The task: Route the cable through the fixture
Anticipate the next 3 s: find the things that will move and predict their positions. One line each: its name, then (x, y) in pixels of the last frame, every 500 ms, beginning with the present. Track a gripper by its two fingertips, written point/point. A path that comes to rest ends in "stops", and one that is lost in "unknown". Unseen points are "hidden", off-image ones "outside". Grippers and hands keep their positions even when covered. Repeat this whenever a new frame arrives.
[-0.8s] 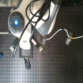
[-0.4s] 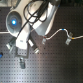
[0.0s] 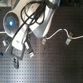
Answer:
robot's right gripper: (27, 34)/(27, 33) (28, 38)/(28, 37) (25, 38)/(26, 37) (23, 37)/(23, 36) (24, 37)/(25, 36) (25, 35)/(25, 35) (25, 34)/(26, 34)

